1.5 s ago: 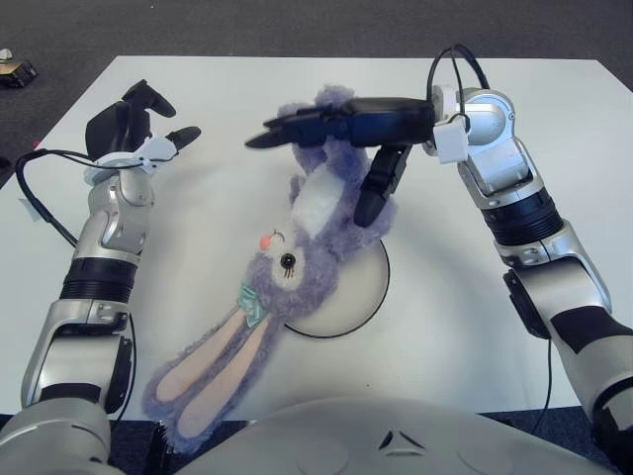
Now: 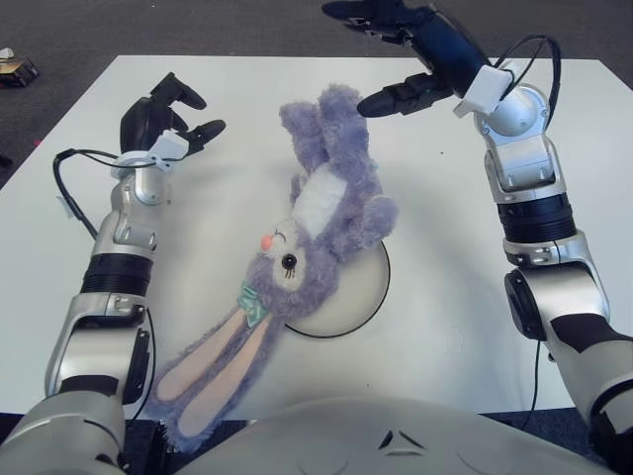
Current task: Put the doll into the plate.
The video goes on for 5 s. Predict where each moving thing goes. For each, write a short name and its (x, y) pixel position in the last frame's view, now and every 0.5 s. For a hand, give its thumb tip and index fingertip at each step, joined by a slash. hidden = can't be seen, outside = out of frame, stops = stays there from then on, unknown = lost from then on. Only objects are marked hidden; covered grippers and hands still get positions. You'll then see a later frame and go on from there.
hand on the left: (224, 124)/(205, 106) (242, 118)/(227, 102) (260, 113)/(249, 98) (269, 107)/(263, 96) (274, 104)/(272, 95) (273, 105)/(273, 96) (272, 106)/(274, 98) (272, 109)/(274, 102) (272, 113)/(275, 105) (272, 116)/(275, 108) (273, 118)/(276, 110)
hand on the right: (359, 109)/(322, 9) (383, 94)/(369, 13) (408, 78)/(415, 18) (427, 89)/(436, 49) (439, 98)/(448, 73) (440, 104)/(447, 87) (440, 110)/(446, 100) (437, 118)/(441, 110) (433, 126)/(435, 121) (433, 129)/(435, 125) (436, 130)/(438, 126)

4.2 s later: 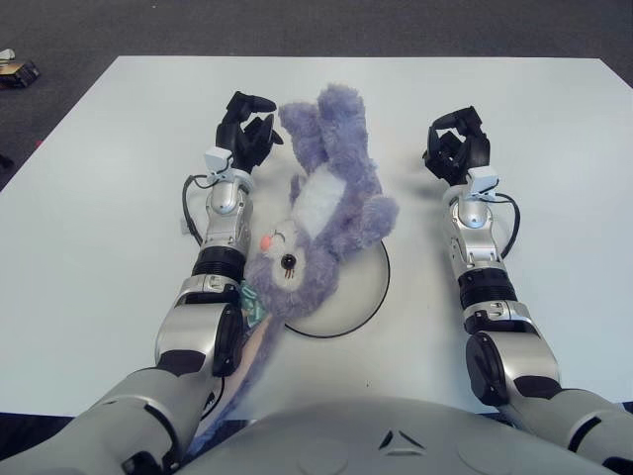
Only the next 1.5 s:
hand on the left: (272, 115)/(275, 107) (273, 117)/(276, 109) (272, 121)/(275, 113) (269, 132)/(273, 124)
hand on the right: (431, 129)/(433, 125) (434, 129)/(436, 126) (435, 132)/(437, 129) (431, 142)/(434, 141)

